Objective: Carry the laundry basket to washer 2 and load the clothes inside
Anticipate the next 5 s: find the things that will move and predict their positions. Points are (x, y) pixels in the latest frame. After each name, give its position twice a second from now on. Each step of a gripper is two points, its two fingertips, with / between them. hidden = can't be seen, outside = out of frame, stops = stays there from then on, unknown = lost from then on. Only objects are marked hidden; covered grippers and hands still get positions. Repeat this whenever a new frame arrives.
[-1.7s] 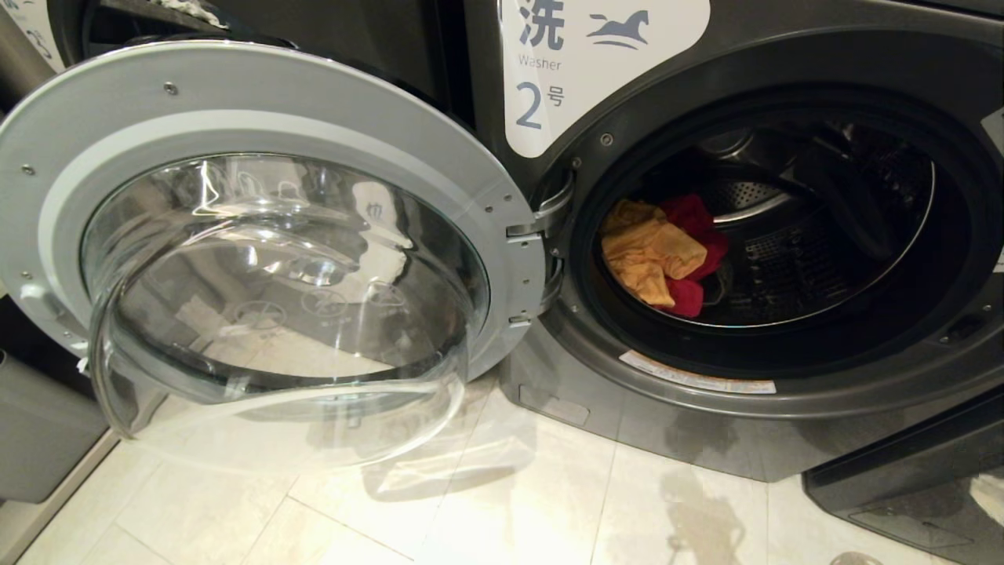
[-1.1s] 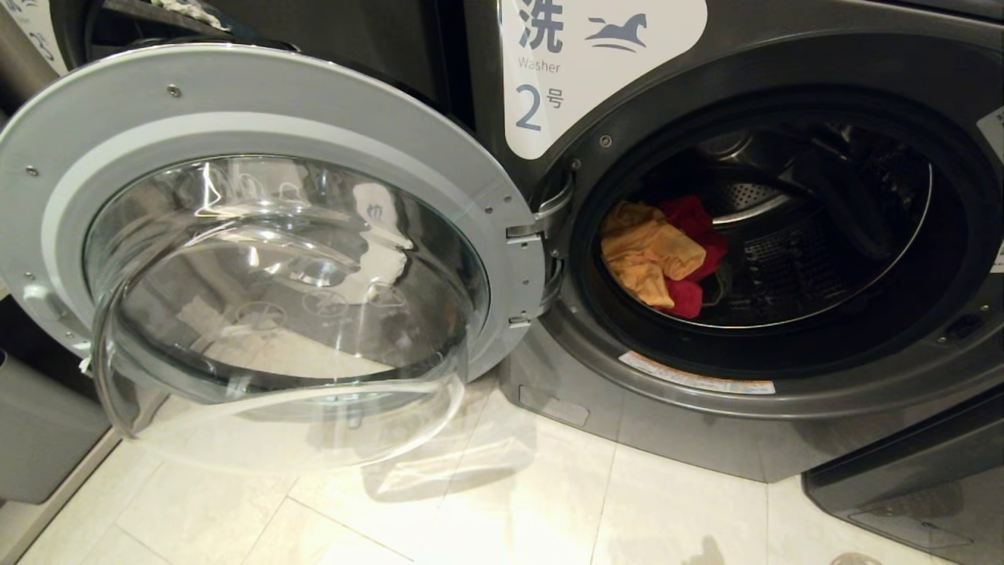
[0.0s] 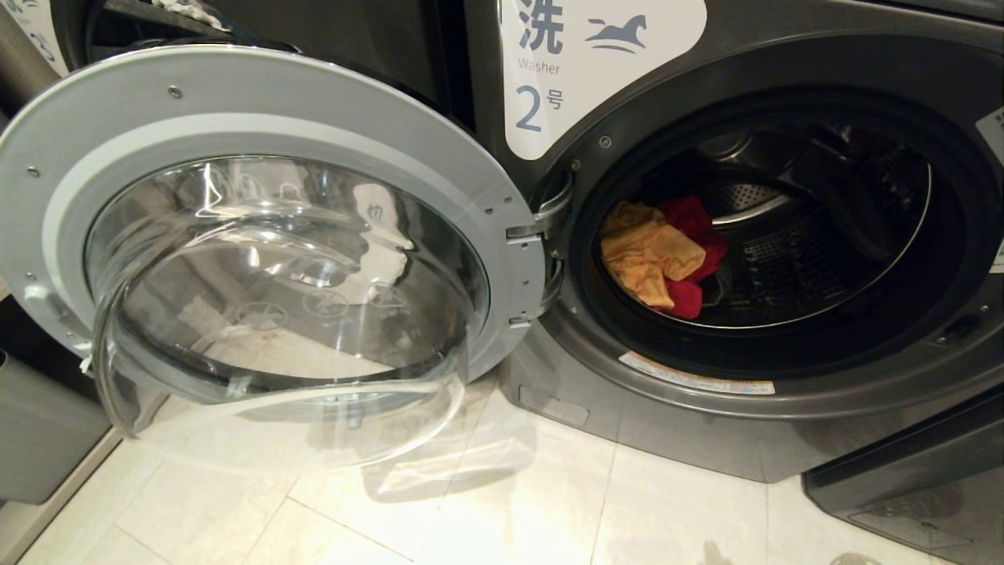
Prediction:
round washer door with glass window: (270, 253) (208, 286) (144, 326) (158, 291) (189, 231) (193, 220) (195, 215) (195, 215) (195, 215) (195, 215) (203, 222)

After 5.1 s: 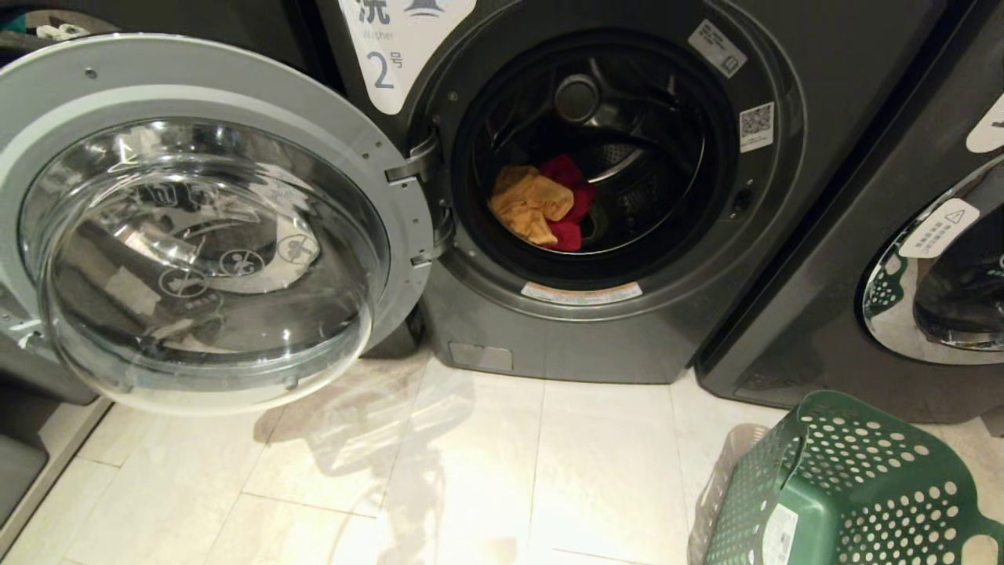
round washer door with glass window: (204, 223) (224, 246) (244, 268) (246, 272) (246, 272) (246, 272) (246, 272) (241, 280) (232, 306) (256, 340) (342, 355)
robot's left gripper: outside outside outside outside (15, 117)/(18, 117) (66, 124)/(68, 123) (97, 167)/(99, 166) (104, 185)/(105, 184) (110, 208)/(111, 206) (127, 240)/(129, 238) (224, 274)/(226, 272)

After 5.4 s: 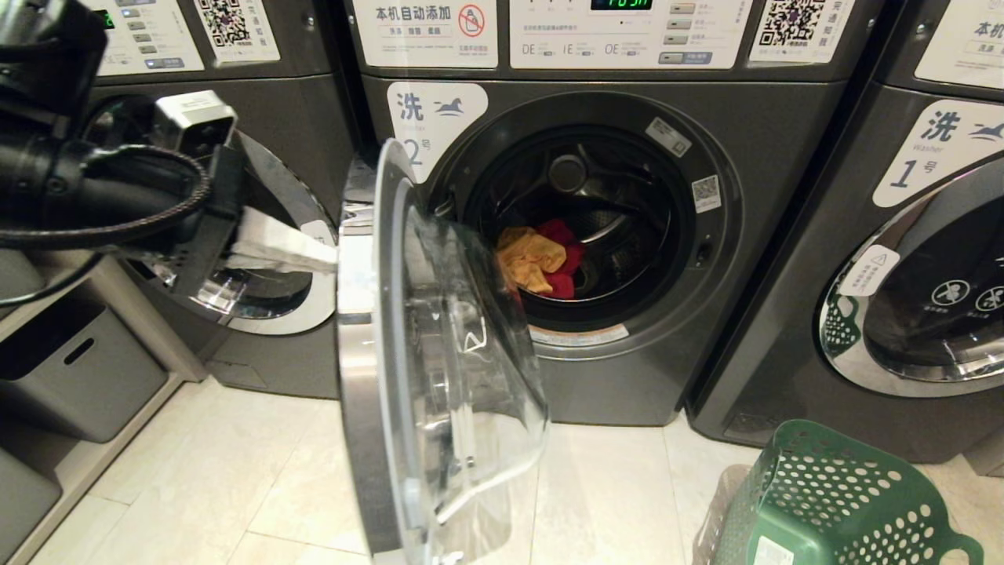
round washer door with glass window: (436, 358) (558, 296) (590, 257) (587, 241) (586, 233) (589, 237) (592, 242) (592, 242) (591, 238) (587, 233) (584, 229)
robot's left gripper: (345, 261)/(347, 259) (500, 240)/(502, 239) (354, 168)/(357, 167) (96, 339)/(100, 338) outside outside outside outside stops
robot's right gripper: outside outside outside (919, 411)/(922, 410) (747, 341)/(749, 341) (689, 326)/(691, 326) (693, 322)/(695, 322) (731, 300)/(733, 300) (722, 286)/(724, 286) (715, 265)/(717, 264) (707, 251)/(709, 251)

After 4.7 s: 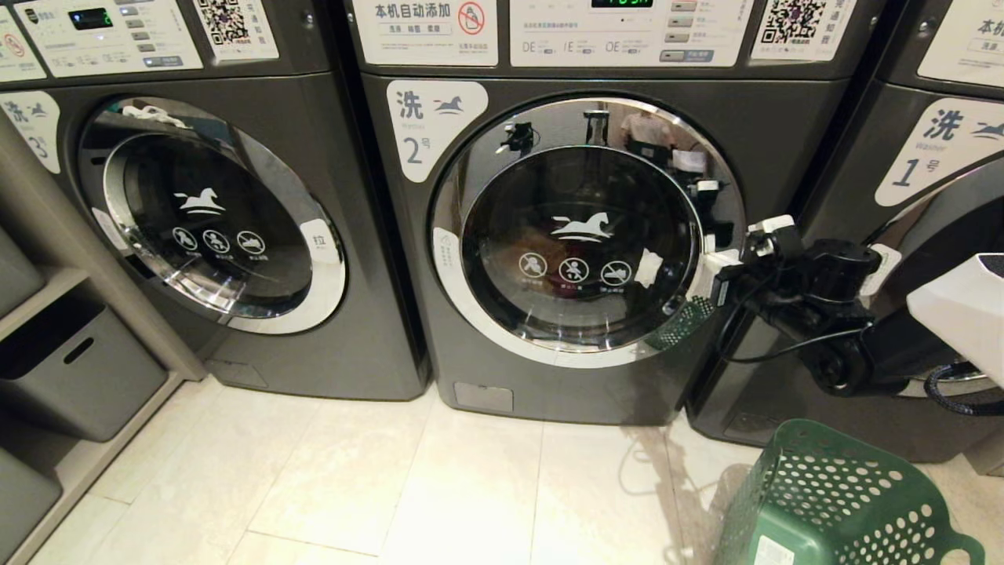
robot's right gripper: (712, 255)/(714, 255) (704, 251)/(706, 250) (701, 256)/(703, 255) (749, 291)/(751, 290) (899, 410)/(902, 409) outside outside stops

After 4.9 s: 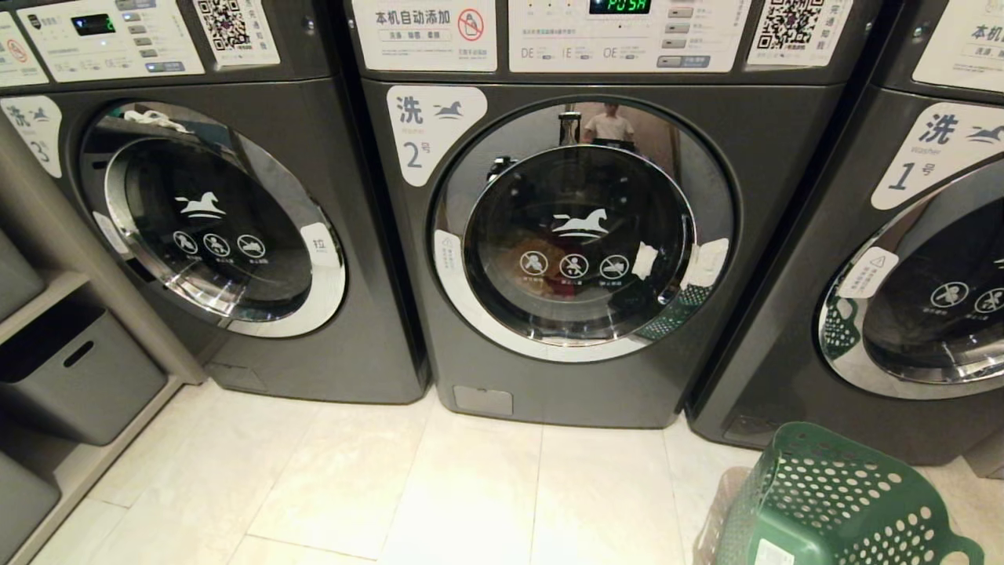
round washer door with glass window: (582, 229) (588, 255) (592, 261) (599, 244) (602, 238) (602, 240) (594, 278) (586, 316) (582, 334) stops
robot's right gripper: outside outside outside outside outside outside outside outside outside outside (855, 291)/(858, 290)

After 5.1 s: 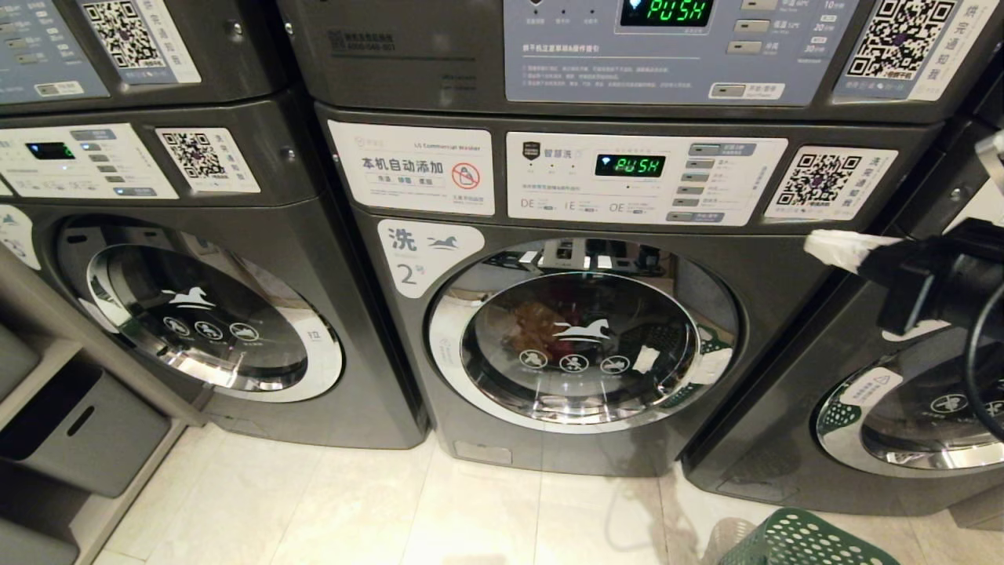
robot's right gripper: (812, 240)/(814, 239) (729, 235)/(731, 233) (725, 218)/(728, 216) (703, 194)/(706, 192) (693, 200)/(695, 198) (691, 202)/(694, 200) (695, 191)/(697, 190) (692, 195)/(695, 194) (695, 190)/(697, 189) (701, 213)/(703, 212) (704, 228)/(707, 226)

